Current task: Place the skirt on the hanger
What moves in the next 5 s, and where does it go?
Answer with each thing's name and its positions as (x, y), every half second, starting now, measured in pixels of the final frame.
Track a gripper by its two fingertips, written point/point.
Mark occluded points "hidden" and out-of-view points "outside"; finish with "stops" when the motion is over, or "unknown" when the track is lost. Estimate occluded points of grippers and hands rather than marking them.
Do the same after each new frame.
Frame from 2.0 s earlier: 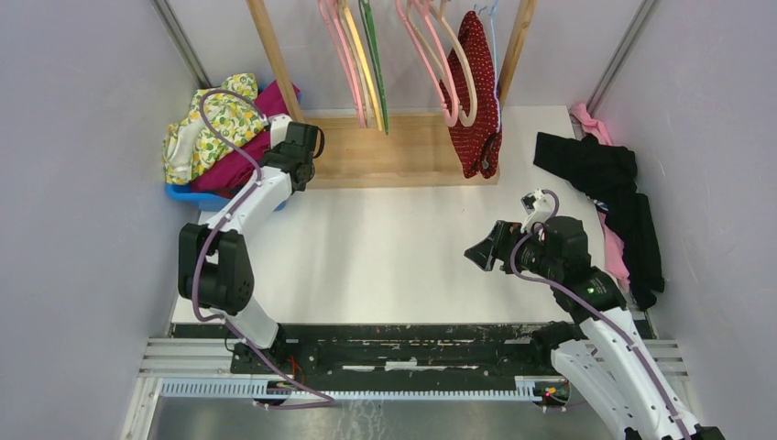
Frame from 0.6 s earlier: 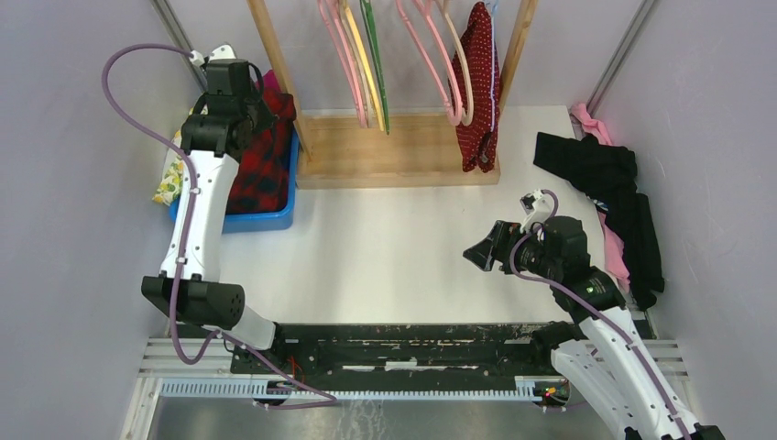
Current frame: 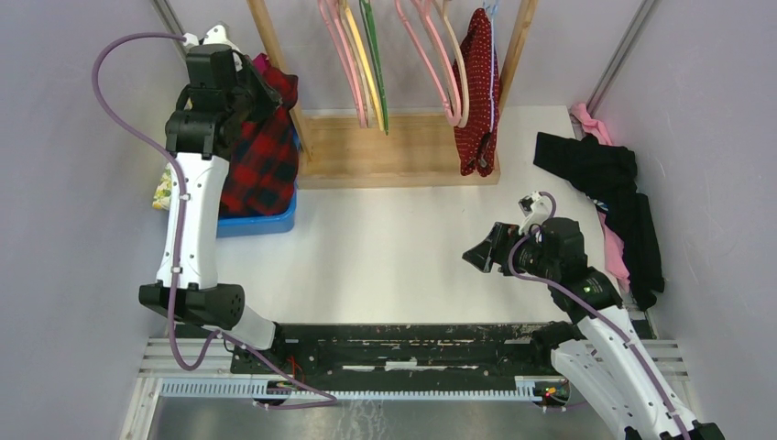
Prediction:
red and black plaid skirt: (260, 151) (281, 140) (305, 119) (341, 165) (359, 224) (397, 270) (407, 278) (403, 275) (400, 271) (401, 272) (411, 277)
blue plastic bin: (234, 176) (232, 186) (231, 200) stops
magenta garment: (238, 126) (221, 176) (235, 218) hidden (204, 180) (204, 180) (204, 180) (204, 180) (205, 180) (209, 181) (211, 181)
plain red garment: hidden (236, 140) (246, 161) (255, 183) (262, 180) stops
robot's left gripper: (280, 95)/(280, 95) (285, 65)/(285, 65) (309, 34)/(309, 34) (330, 77)/(330, 77) (398, 180)/(398, 180) (484, 260)/(484, 260) (457, 233)/(473, 239) (349, 207)/(369, 205) (248, 192)/(270, 172) (195, 170)/(218, 140) (169, 186)/(187, 155)
robot's right gripper: (464, 255)/(486, 255) (464, 254)/(486, 255) (464, 254)/(486, 255) (467, 253)/(490, 253) (472, 254)/(496, 254) (477, 257)/(502, 259) (479, 261)/(506, 263) (473, 250)/(499, 253) (467, 247)/(492, 249) (462, 247)/(486, 247) (459, 239)/(482, 238)

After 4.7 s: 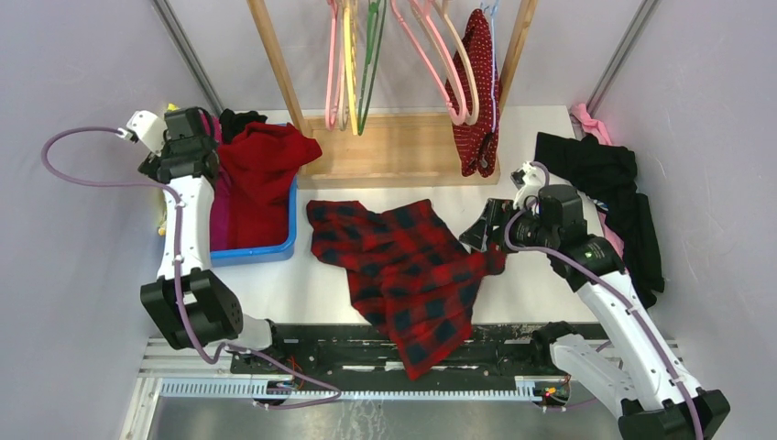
red and black plaid skirt: (402, 272) (420, 281) stops
yellow floral garment: (170, 167) (170, 163) (171, 160) (173, 157) (175, 153) (177, 148) (199, 153) (242, 168) (260, 169) (259, 162) (257, 154)
blue plastic bin: (232, 201) (232, 201) (232, 201) (232, 201) (232, 201) (232, 201) (232, 201) (232, 201) (234, 197) (237, 191) (240, 185)
magenta garment: (211, 181) (211, 181) (211, 181) (211, 181) (211, 181) (210, 179) (212, 186) hidden hidden hidden (208, 157)
robot's left gripper: (176, 180)/(196, 150) (165, 193)/(181, 163) (157, 194)/(171, 164) (157, 207)/(167, 177) (164, 197)/(170, 178) (172, 178)/(172, 178) (179, 126)/(179, 126) (264, 124)/(264, 124) (258, 172)/(264, 165) (261, 184)/(266, 178) (266, 155)/(271, 151)
robot's right gripper: (461, 237)/(484, 236) (457, 241)/(480, 241) (452, 241)/(475, 242) (442, 241)/(464, 240) (436, 241)/(458, 240) (433, 240)/(455, 239) (431, 241)/(453, 239) (435, 245)/(457, 243) (440, 256)/(462, 254) (439, 260)/(461, 258) (436, 262)/(458, 261)

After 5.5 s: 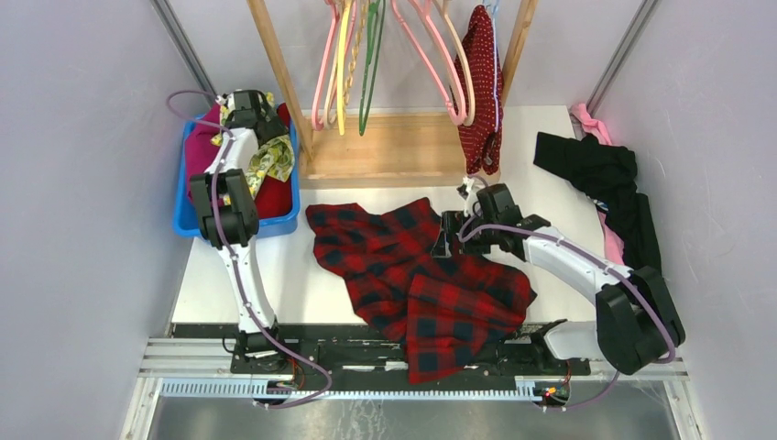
yellow floral garment: (257, 143) (257, 146) (255, 142) (255, 142) (256, 145) (257, 147) (257, 149) (256, 150) (255, 150) (255, 145) (257, 124)
blue plastic bin: (238, 174) (238, 175) (238, 175) (238, 177) (237, 180) (236, 184) (236, 184) (236, 184) (235, 183) (234, 180) (237, 155)
magenta garment: (205, 150) (205, 152) (205, 152) (206, 153) (207, 156) (208, 158) (208, 159) (208, 159) (208, 159) (208, 154) (213, 132)
plain red garment: (265, 167) (265, 168) (265, 168) (264, 170) (262, 174) (260, 179) (260, 180) (260, 179) (260, 179) (260, 175) (262, 150)
robot's left gripper: (257, 151)/(280, 134) (242, 157)/(267, 137) (248, 216)/(273, 193) (243, 218)/(263, 191) (234, 223)/(252, 197) (230, 197)/(249, 170) (225, 190)/(247, 163) (217, 237)/(236, 205) (234, 266)/(249, 235) (228, 246)/(242, 216) (232, 216)/(245, 188)
robot's right gripper: (433, 253)/(457, 251) (425, 217)/(453, 213) (412, 197)/(439, 194) (411, 182)/(438, 179) (420, 178)/(447, 178) (416, 169)/(442, 171) (419, 185)/(446, 185) (428, 198)/(455, 197) (432, 206)/(458, 204) (434, 210)/(461, 207) (438, 211)/(465, 208)

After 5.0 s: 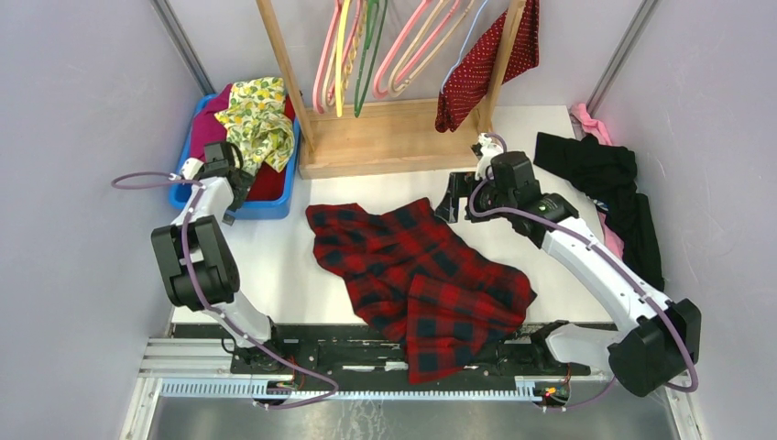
red and black plaid skirt: (420, 281) (420, 281) (420, 281) (420, 281) (406, 269) (384, 261) (361, 258) stops
robot's left gripper: (231, 217)/(245, 190) (241, 202)/(255, 174) (236, 180)/(256, 153) (275, 211)/(300, 192) (274, 222)/(300, 204) (265, 224)/(293, 205) (248, 227)/(277, 206) (285, 226)/(311, 212) (363, 243)/(395, 245) (407, 240)/(440, 251) (415, 249)/(435, 258)
robot's right gripper: (437, 211)/(465, 208) (447, 219)/(474, 216) (424, 279)/(449, 266) (425, 298)/(441, 287) (391, 253)/(391, 253) (324, 196)/(324, 196) (326, 222)/(339, 214) (413, 224)/(433, 216) (427, 217)/(445, 215) (417, 212)/(432, 211) (420, 224)/(432, 222)

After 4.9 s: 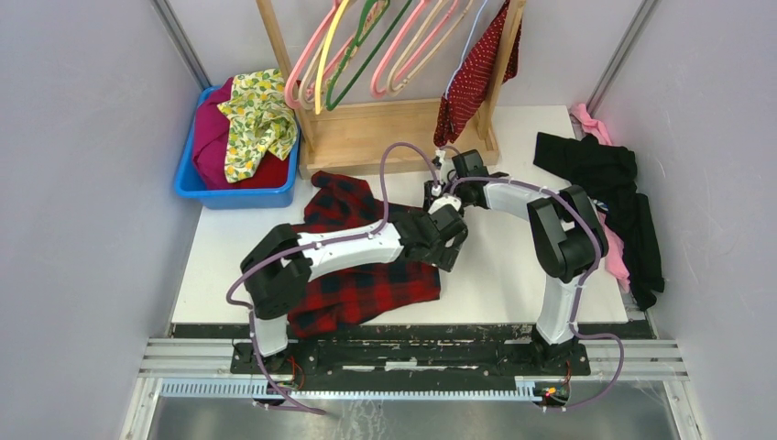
red and black plaid skirt: (359, 258) (354, 258) (342, 258) (339, 259) (339, 259) (346, 257) (393, 240) (422, 202) (412, 168) (417, 226) (421, 231)
robot's left gripper: (413, 246)/(444, 259) (397, 253)/(397, 253) (374, 248)/(374, 248) (358, 262)/(358, 262) (361, 262)/(361, 262) (359, 259)/(359, 259) (358, 203)/(358, 203) (343, 134)/(343, 134) (334, 140)/(334, 140) (358, 261)/(363, 260) (344, 254)/(371, 247)
robot's right gripper: (420, 222)/(435, 220) (422, 224)/(424, 224) (448, 208)/(450, 208) (422, 231)/(435, 228) (400, 231)/(417, 225) (424, 239)/(424, 239) (482, 183)/(482, 183) (485, 134)/(485, 134) (487, 135)/(487, 135) (483, 257)/(484, 257) (480, 262)/(498, 265)

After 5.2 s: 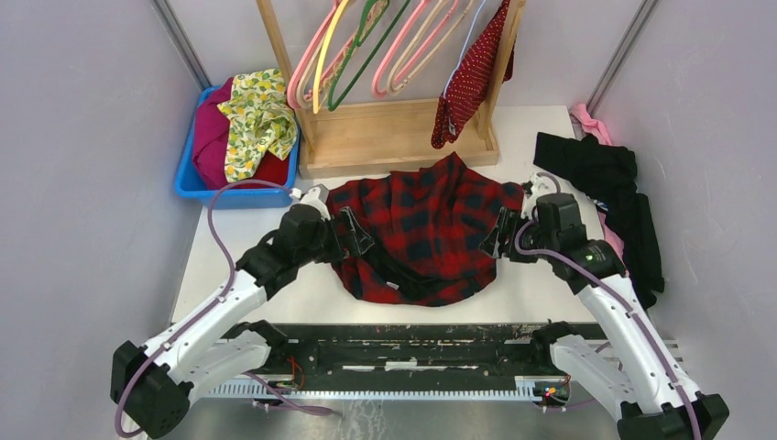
red and black plaid skirt: (422, 233) (420, 233) (422, 225) (424, 217) (422, 220) (422, 220) (422, 221) (421, 224) stops
robot's left gripper: (343, 247)/(371, 240) (334, 247)/(362, 236) (345, 237)/(366, 226) (342, 217)/(365, 204) (345, 211)/(369, 205) (365, 227)/(386, 225) (369, 225)/(371, 225) (366, 261)/(372, 261) (357, 288)/(372, 290) (355, 295)/(368, 295) (353, 296)/(365, 297)
robot's right gripper: (480, 246)/(500, 249) (452, 220)/(470, 223) (437, 234)/(453, 236) (435, 205)/(452, 209) (450, 202)/(468, 204) (458, 222)/(476, 224) (458, 228)/(476, 230) (459, 238)/(476, 239) (466, 249)/(484, 251) (474, 262)/(495, 263) (483, 271)/(484, 271)

